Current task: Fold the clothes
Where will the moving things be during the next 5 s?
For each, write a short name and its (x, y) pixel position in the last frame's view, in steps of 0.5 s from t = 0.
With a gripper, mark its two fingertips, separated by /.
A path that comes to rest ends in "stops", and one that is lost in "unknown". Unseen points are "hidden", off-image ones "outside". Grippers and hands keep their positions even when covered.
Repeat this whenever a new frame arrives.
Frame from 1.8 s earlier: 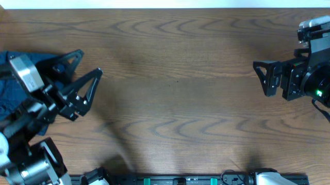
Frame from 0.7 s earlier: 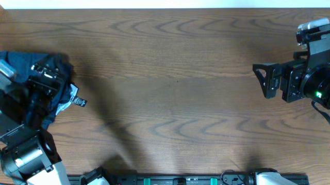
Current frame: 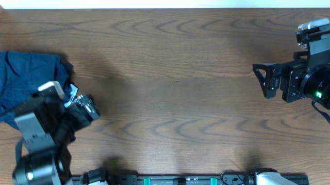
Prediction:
robot's left gripper: (63, 108)/(91, 95) (71, 116)/(102, 109) (60, 91)/(93, 85) (58, 115)/(93, 110) (77, 112)/(106, 107) (79, 107)/(106, 101) (79, 106)/(106, 100) (81, 106)/(107, 100) stops

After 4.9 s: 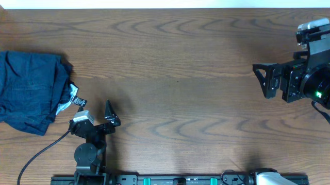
robot's right gripper: (254, 66)/(291, 55) (253, 65)/(290, 54) (276, 79)/(318, 65) (256, 109)/(296, 95) (236, 110)/(268, 99) (230, 110)/(258, 100) (228, 110)/(255, 101) (234, 108)/(262, 101) stops

